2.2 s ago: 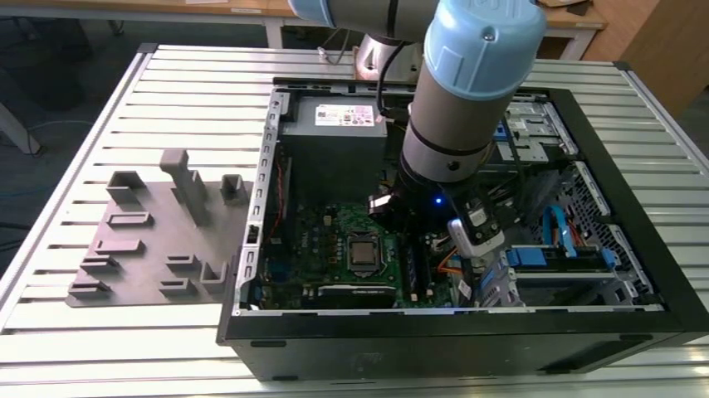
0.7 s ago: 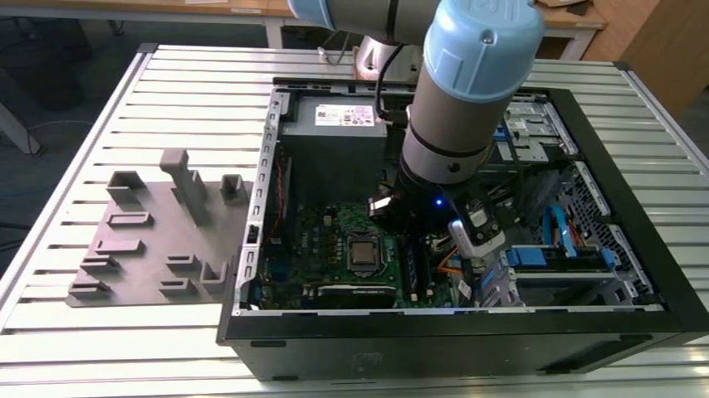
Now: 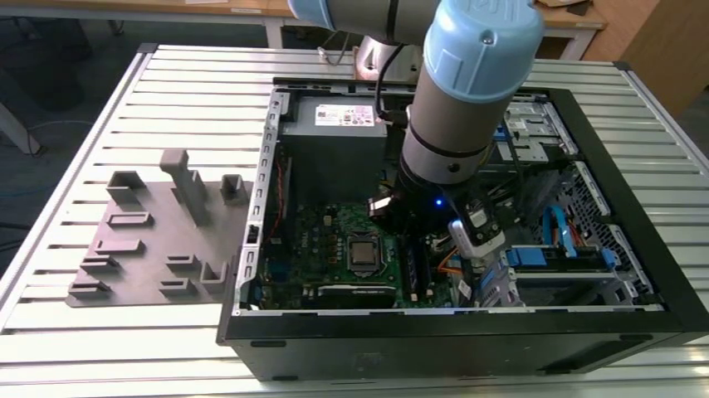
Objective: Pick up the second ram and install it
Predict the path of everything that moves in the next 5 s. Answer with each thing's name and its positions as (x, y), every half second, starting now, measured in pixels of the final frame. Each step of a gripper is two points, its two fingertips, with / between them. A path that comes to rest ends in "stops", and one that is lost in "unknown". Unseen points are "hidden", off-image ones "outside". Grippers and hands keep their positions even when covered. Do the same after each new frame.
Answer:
gripper: (409, 241)/(408, 241) (409, 241)/(408, 241) (408, 242)/(408, 242) (408, 243)/(408, 243) (410, 243)/(406, 243) (413, 239)/(406, 239) (415, 229)/(409, 229) (414, 220)/(414, 220) (414, 220)/(414, 220) (414, 220)/(414, 220) (412, 215)/(412, 215)

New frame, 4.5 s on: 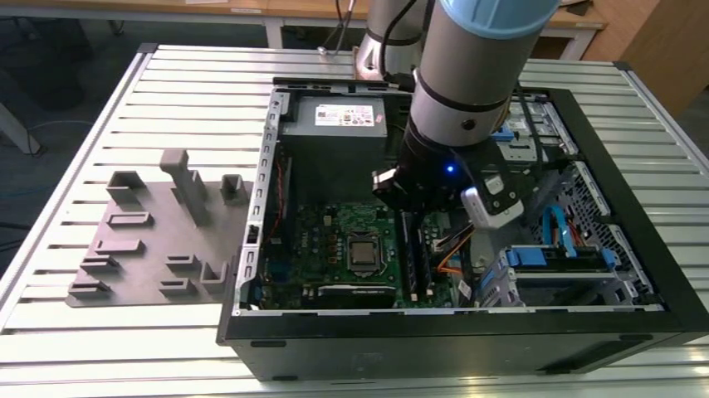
gripper: (414, 220)/(414, 220) (412, 215)/(412, 215) (409, 209)/(409, 209) (407, 208)/(407, 208) (406, 210)/(406, 210) (405, 211)/(405, 211) (407, 208)/(407, 208) (407, 214)/(407, 214) (408, 225)/(408, 225) (409, 237)/(409, 237) (410, 247)/(410, 247)

